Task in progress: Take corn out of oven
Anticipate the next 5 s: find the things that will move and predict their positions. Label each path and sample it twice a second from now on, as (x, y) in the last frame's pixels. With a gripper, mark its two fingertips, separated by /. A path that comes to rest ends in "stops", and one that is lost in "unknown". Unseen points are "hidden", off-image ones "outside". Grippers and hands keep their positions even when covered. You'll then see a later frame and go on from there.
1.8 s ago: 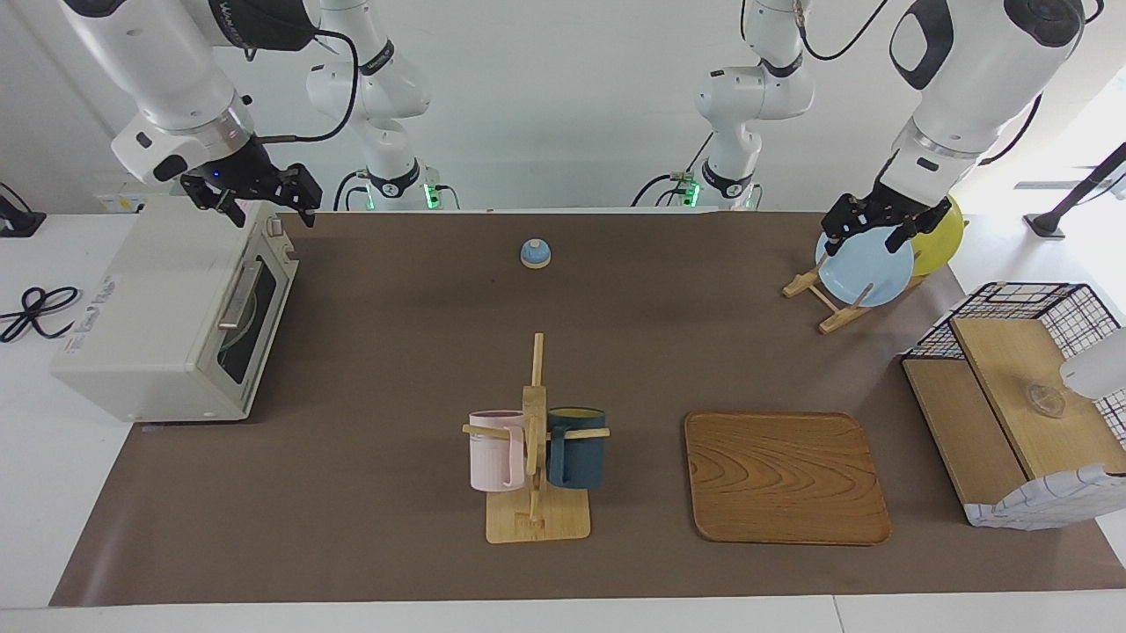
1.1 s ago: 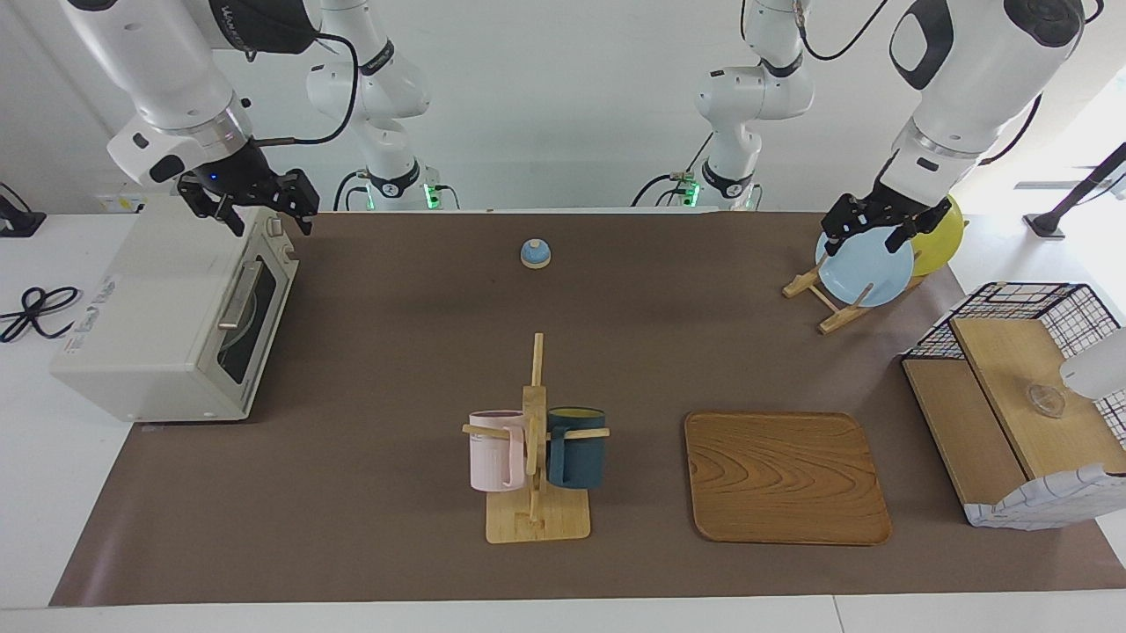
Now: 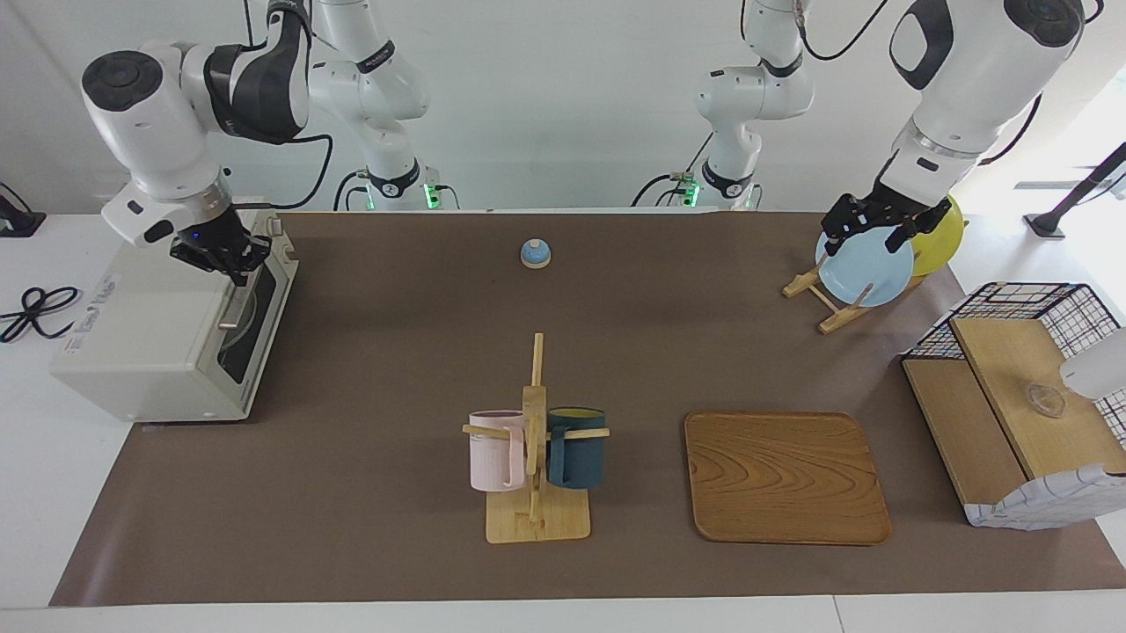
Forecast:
toaster oven door: (250, 325) (250, 325) (250, 325) (250, 325) (261, 328) (274, 333) (289, 338) (297, 342) (303, 343) stops
light green plate: hidden hidden hidden hidden hidden (227, 316) (233, 317) (240, 318) (248, 318) (254, 319) (257, 320)
yellow corn cob: hidden hidden hidden hidden hidden (220, 316) (229, 316) (240, 317) (251, 318) stops
robot's right gripper: (240, 281)/(241, 281) (238, 289)/(238, 289) (237, 293)/(237, 293) (241, 294)/(242, 294) (264, 298)/(265, 298) (299, 309)/(299, 309) (333, 336)/(334, 336) (346, 345)/(347, 345) (360, 352)/(361, 352) (351, 345)/(352, 345) (318, 329)/(340, 328)

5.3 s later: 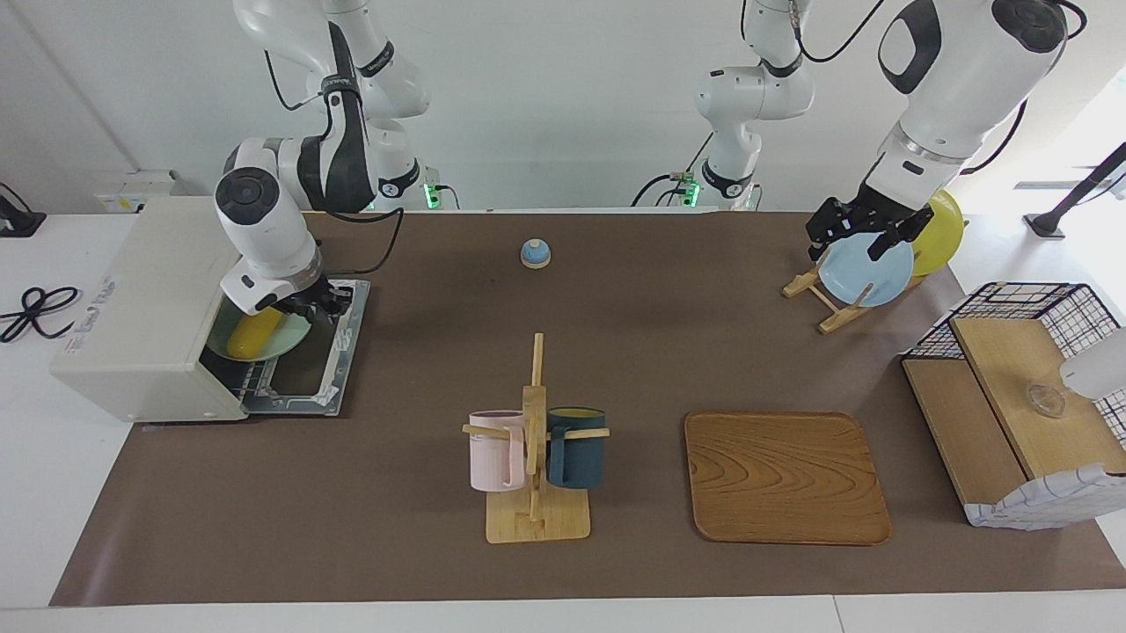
light green plate: (259, 320) (259, 320) (262, 320) (280, 318) (349, 312) (449, 309) (517, 324) (534, 326) stops
yellow corn cob: (259, 320) (259, 320) (262, 320) (277, 318) (341, 309) (442, 305) (510, 321) (527, 325) (537, 324) stops
robot's left gripper: (816, 257)/(872, 256) (797, 274)/(850, 275) (787, 283)/(839, 284) (786, 284)/(838, 285) (785, 284)/(838, 285) (789, 284)/(841, 285) (811, 288)/(863, 288) (815, 290)/(866, 290) (811, 292)/(862, 292) (751, 297)/(802, 303) (667, 304)/(718, 311)
robot's right gripper: (311, 319)/(331, 320) (303, 320)/(323, 321) (305, 317)/(319, 318) (326, 308)/(327, 308) (400, 299)/(401, 299) (511, 304)/(513, 304) (563, 324)/(565, 324) (581, 324)/(582, 324) (577, 317)/(592, 318) (482, 290)/(487, 291) (407, 314)/(408, 314)

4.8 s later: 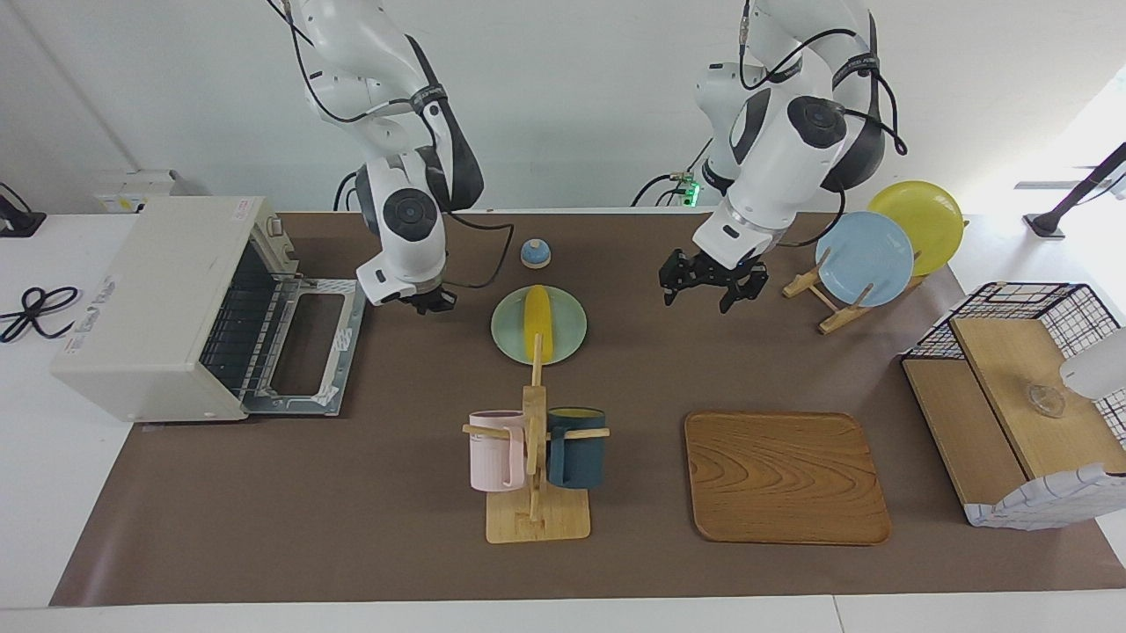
toaster oven door: (306, 345) (306, 345) (306, 345) (305, 344) (291, 338) (264, 328) (254, 325) stops
yellow corn cob: (537, 324) (537, 324) (537, 324) (537, 324) (537, 325) (537, 327) (561, 324) (707, 358) (796, 453) (807, 480) (806, 483)
robot's left gripper: (672, 304)/(723, 311) (619, 299)/(669, 307) (534, 294)/(579, 306) (515, 320)/(559, 330) (516, 327)/(559, 336) (522, 331)/(548, 336) (541, 327)/(568, 330) (690, 363)/(720, 362) (785, 463)/(814, 458) (795, 493)/(823, 488) (789, 492)/(832, 488)
robot's right gripper: (423, 310)/(423, 311) (396, 309)/(396, 309) (379, 308)/(380, 308) (367, 308)/(367, 309) (342, 289)/(343, 289) (277, 262)/(277, 262) (265, 257)/(266, 258) (249, 245)/(250, 245) (254, 239)/(275, 241) (243, 227)/(304, 227) (252, 240)/(315, 237)

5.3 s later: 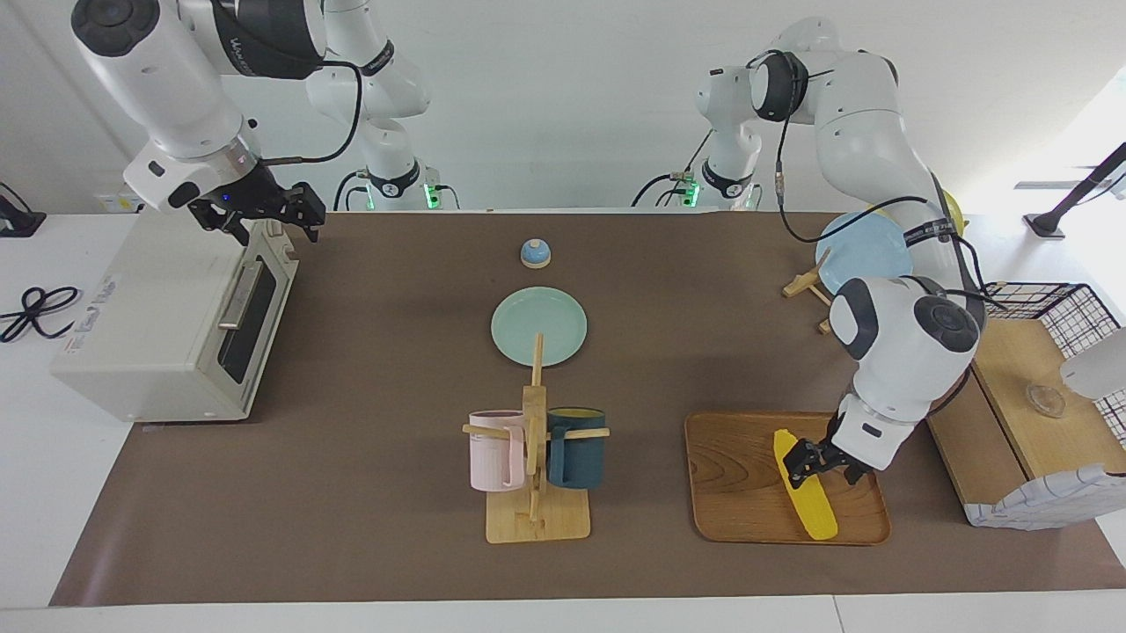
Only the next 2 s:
robot's left gripper: (800, 484)/(851, 479) (852, 400)/(906, 394) (856, 285)/(912, 280) (843, 232)/(895, 226) (830, 239)/(885, 236)

